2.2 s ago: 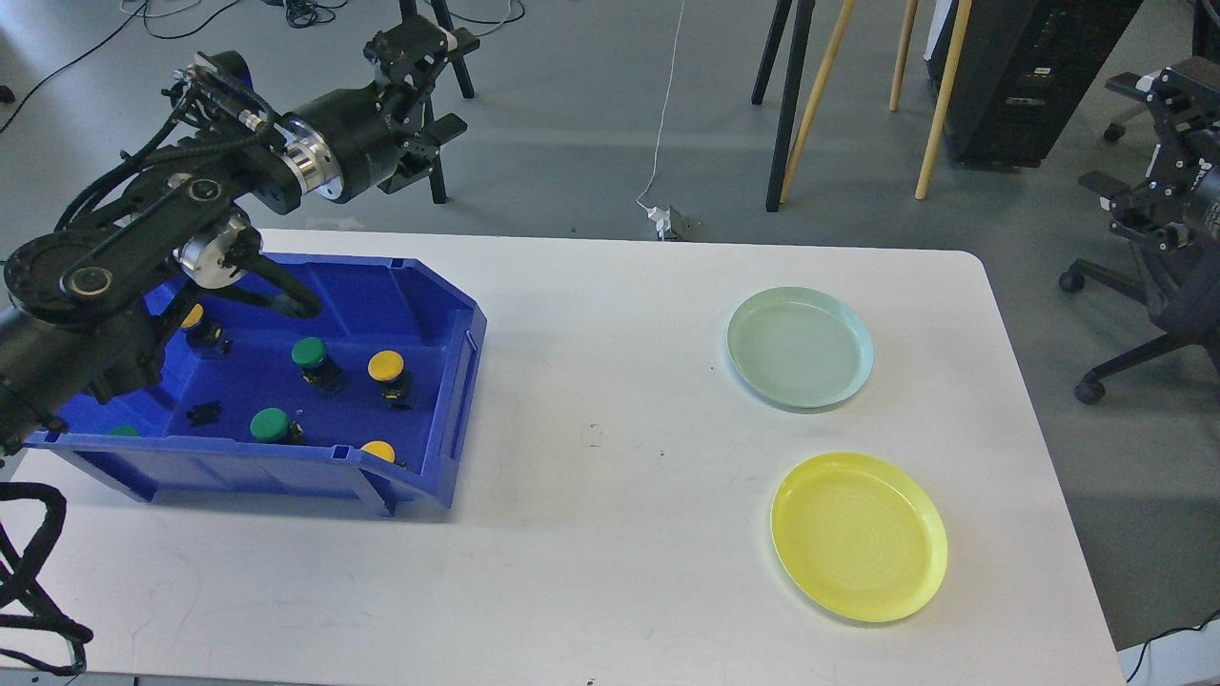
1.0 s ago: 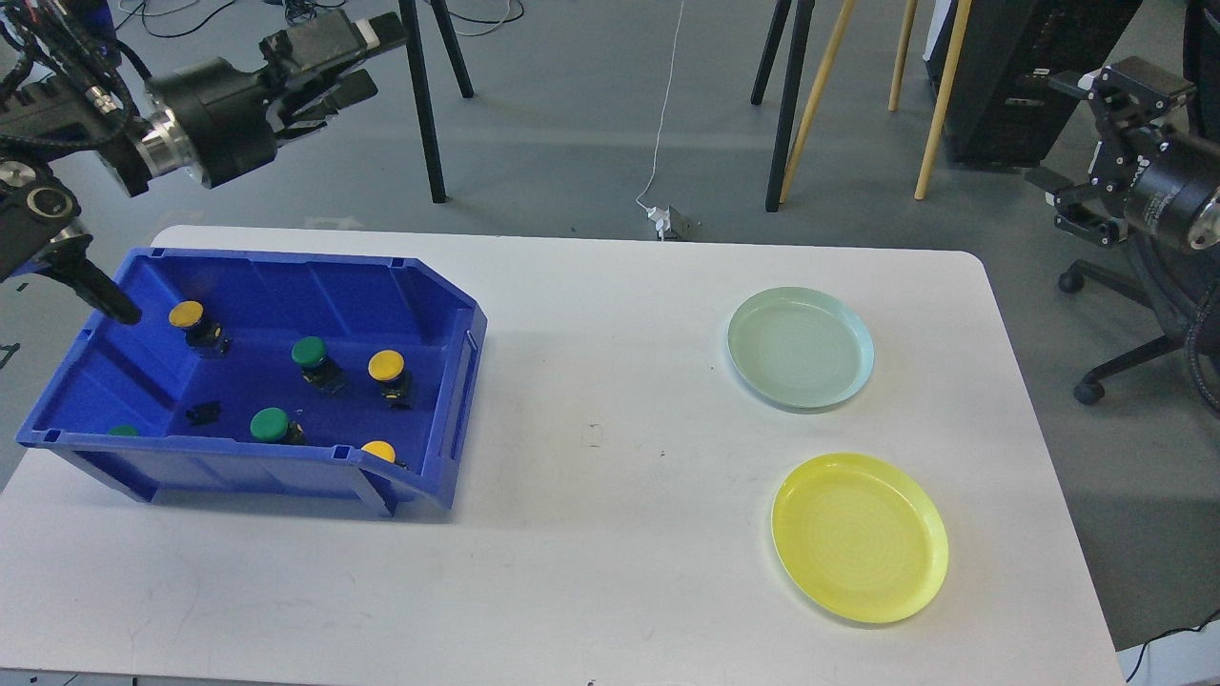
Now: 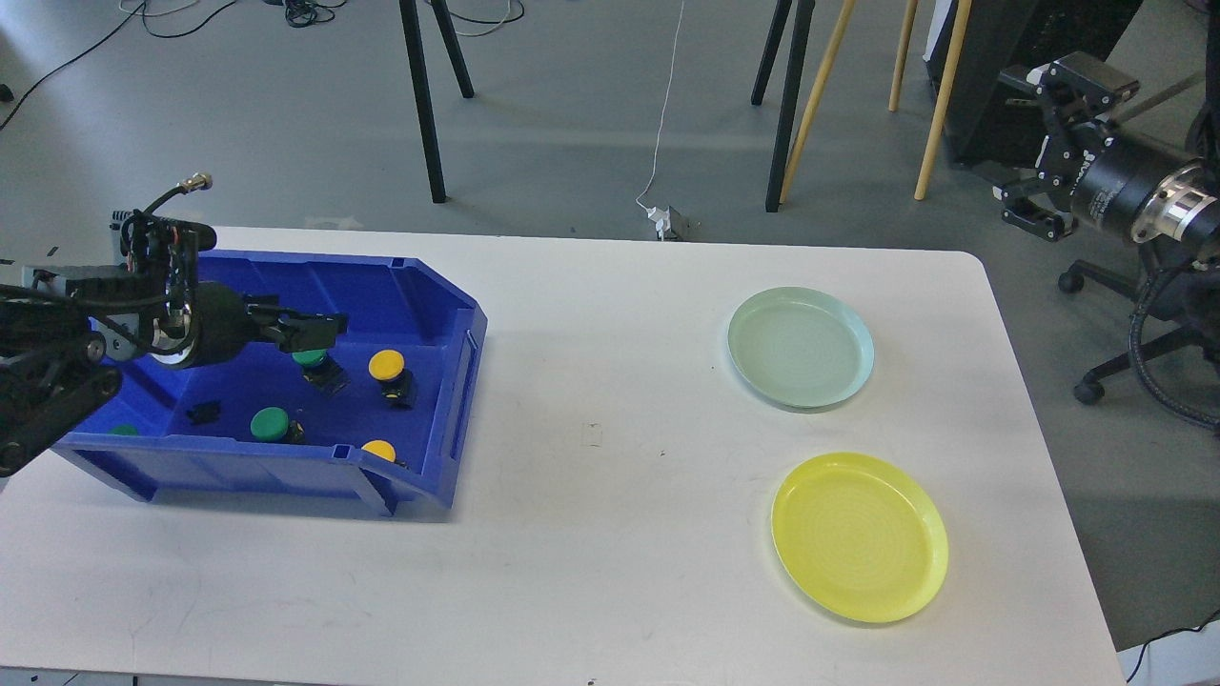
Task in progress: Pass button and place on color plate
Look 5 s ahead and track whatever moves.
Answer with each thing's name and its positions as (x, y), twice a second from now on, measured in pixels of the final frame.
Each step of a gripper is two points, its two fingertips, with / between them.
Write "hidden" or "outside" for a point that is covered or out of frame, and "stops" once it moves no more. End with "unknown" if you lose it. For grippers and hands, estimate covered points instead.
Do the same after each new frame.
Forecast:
green push button: (316, 364) (316, 364) (317, 364) (313, 361) (284, 311) (318, 181) (497, 51) (549, 22) hidden hidden (640, 25)
robot's left gripper: (333, 324)/(267, 308) (324, 356)/(258, 338) (339, 355)/(288, 342) (317, 354)/(295, 348) (261, 330)/(237, 324) (265, 149)/(244, 153) (468, 18)/(453, 35) outside/(517, 14) outside outside/(548, 8) outside/(608, 15)
robot's right gripper: (1006, 74)/(981, 162) (993, 78)/(967, 165) (991, 85)/(967, 171) (991, 86)/(966, 171) (976, 89)/(953, 173) (902, 75)/(875, 158) (850, 24)/(806, 111) (694, 57)/(682, 135) (670, 38)/(657, 120) (664, 5)/(646, 92) outside/(636, 79)

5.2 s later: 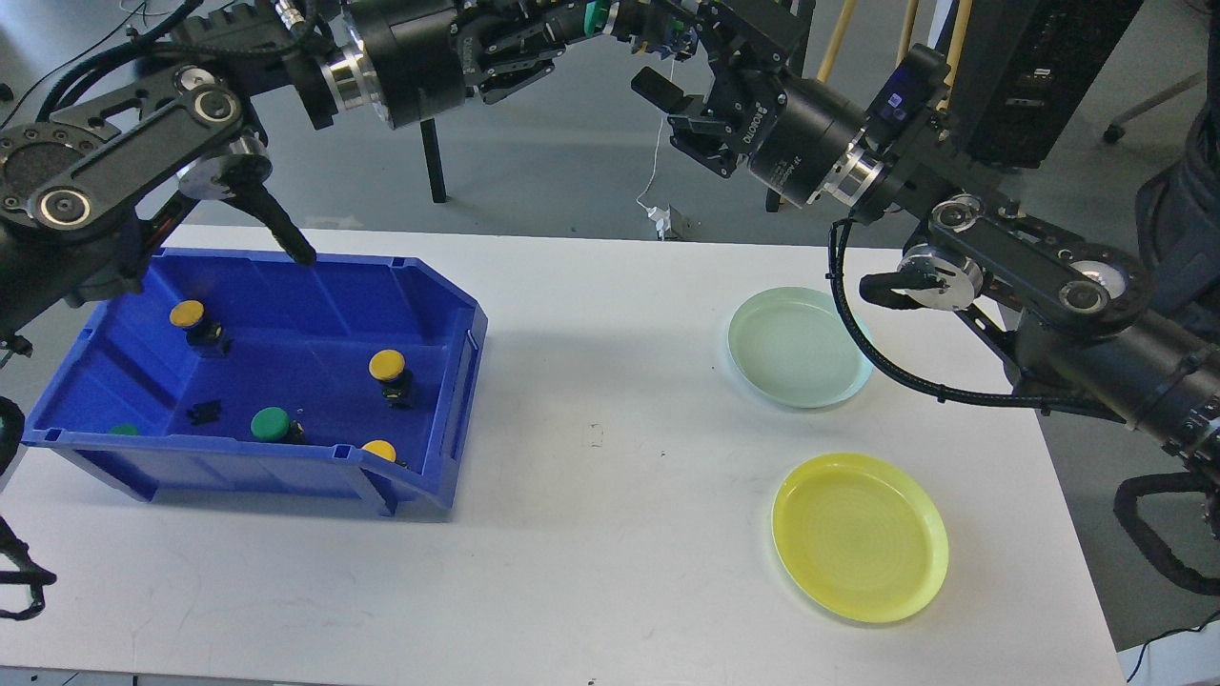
green push button: (640, 25) (616, 13) (607, 6) (606, 6) (603, 7) (606, 8) (648, 6) (770, 129) (829, 275) (813, 332) (797, 334)
robot's left gripper: (610, 1)/(599, 30) outside/(560, 2) outside/(570, 14) outside/(567, 9) outside/(564, 19) outside/(548, 56) outside/(542, 54) outside outside outside outside/(288, 36)
robot's right gripper: outside/(636, 73) outside/(633, 55) outside/(617, 39) outside/(618, 26) outside/(616, 9) outside/(618, 4) outside/(630, 5) (807, 83)/(805, 105) (863, 269)/(868, 287) (832, 296)/(848, 330) (861, 208)/(870, 264)

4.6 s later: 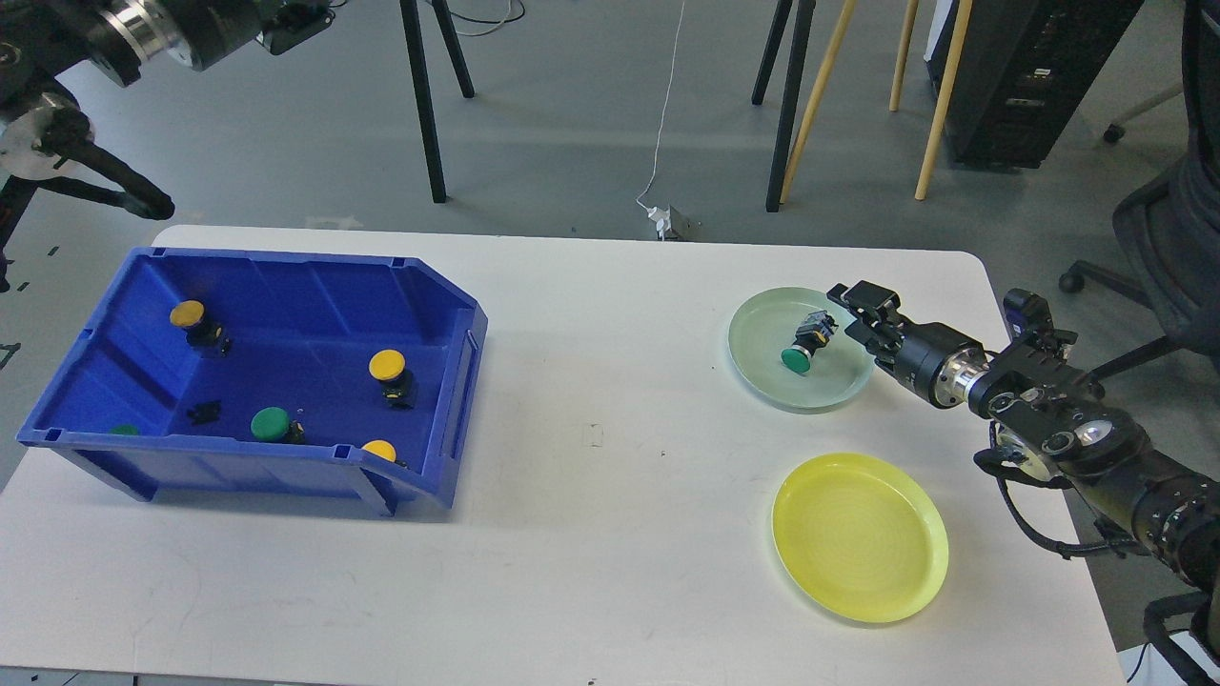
yellow push button: (391, 377) (391, 377) (391, 377) (391, 377) (391, 377) (403, 374) (419, 370) (410, 383) stops
robot's left gripper: outside (266, 3)/(238, 66) (311, 235)/(246, 230) (378, 391)/(318, 371) (419, 397)/(361, 379) (434, 382)/(379, 367) (421, 381)/(399, 375) (423, 371)/(402, 365) (407, 371)/(354, 357) (365, 362)/(310, 350) (397, 374)/(344, 357)
robot's right gripper: (834, 292)/(851, 327) (871, 181)/(876, 240) (886, 140)/(891, 205) (912, 131)/(918, 197) (911, 138)/(918, 204) (908, 138)/(915, 204) (903, 140)/(911, 206) (902, 134)/(910, 200) (903, 132)/(911, 198) (874, 199)/(891, 260) (957, 204)/(972, 268)

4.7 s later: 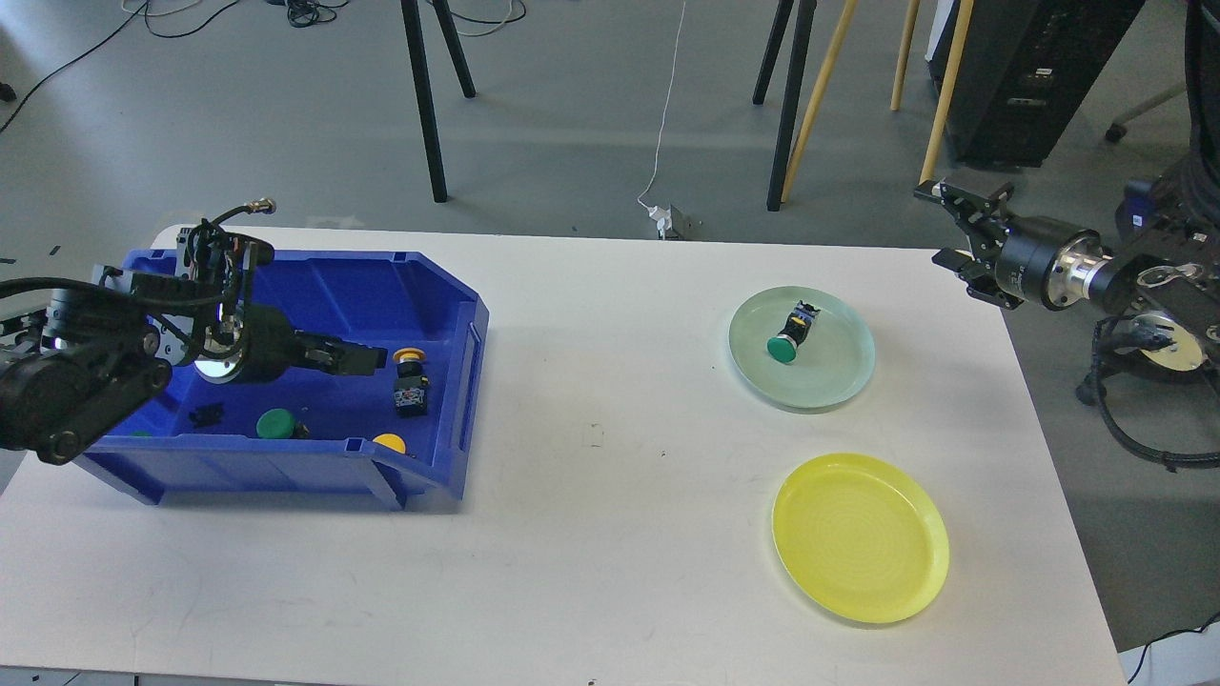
yellow push button: (410, 383) (410, 383) (410, 383) (411, 382) (419, 378) (427, 374) (405, 368) (349, 360) (301, 353) (409, 217) (554, 152)
robot's left gripper: (369, 360)/(314, 348) (399, 375)/(347, 357) (405, 369)/(352, 355) (434, 377)/(381, 365) (444, 388)/(395, 376) (425, 380)/(415, 378) (408, 362)/(398, 359) (352, 360)/(342, 357) (295, 356)/(285, 352) (410, 188)/(400, 180) (565, 156)/(555, 148)
robot's right gripper: (916, 193)/(932, 256) (985, 220)/(1001, 284) (967, 237)/(984, 300) (964, 248)/(983, 311) (967, 249)/(985, 311) (968, 246)/(987, 308) (969, 240)/(987, 302) (972, 237)/(990, 300) (960, 231)/(977, 294) (864, 133)/(872, 201) (693, 73)/(718, 137)

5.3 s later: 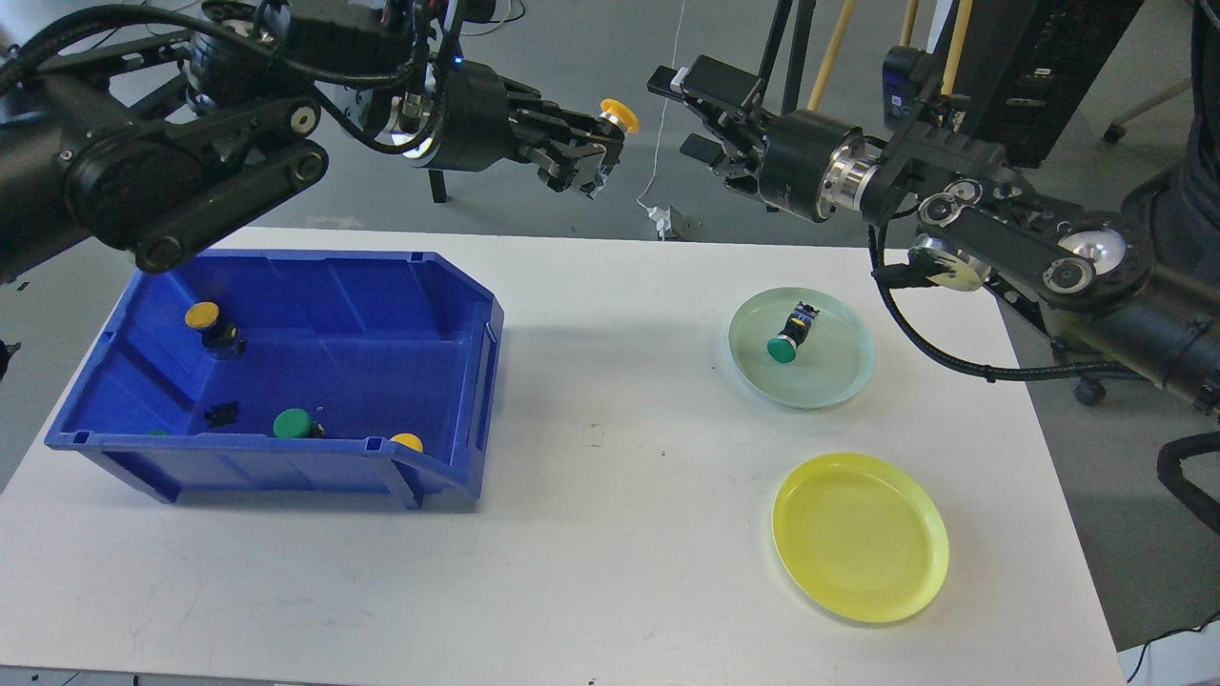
yellow push button: (602, 147) (616, 125) (618, 124) (618, 127) (618, 133) (618, 132) (623, 120) (681, 137) (837, 292) (934, 468) (906, 518)
robot's left gripper: (595, 145)/(585, 136) (616, 112)/(605, 105) (614, 116)/(603, 109) (614, 118)/(602, 110) (611, 125)/(600, 117) (618, 131)/(590, 113) (633, 138)/(569, 97) (622, 111)/(556, 73) (603, 26)/outside outside outside
robot's right gripper: (652, 81)/(682, 143) (613, 79)/(645, 138) (622, 74)/(650, 125) (619, 79)/(639, 116) (619, 80)/(630, 101) (619, 82)/(628, 99) (616, 75)/(625, 92) (690, 73)/(698, 90) (851, 243)/(860, 257) (952, 433)/(965, 448) (899, 467)/(933, 502)

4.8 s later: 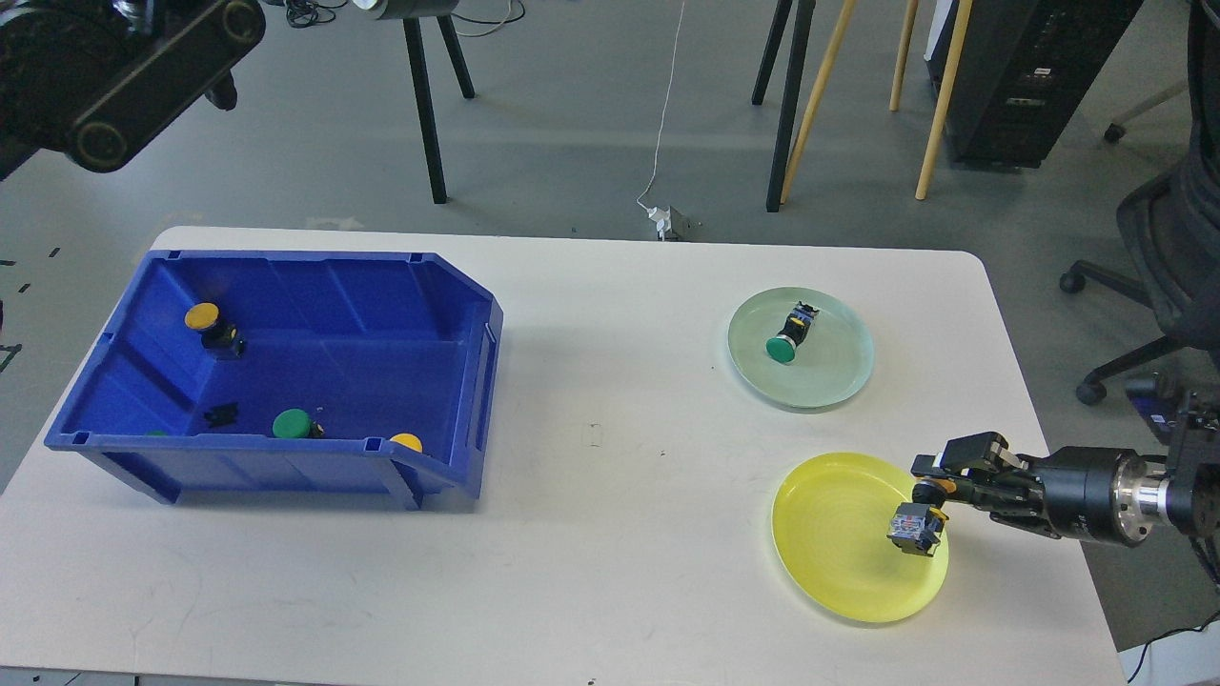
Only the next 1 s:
yellow push button: (923, 516) (870, 522) (818, 528)
robot's right gripper: (915, 466)/(940, 492) (888, 444)/(929, 489) (939, 72)/(936, 149)

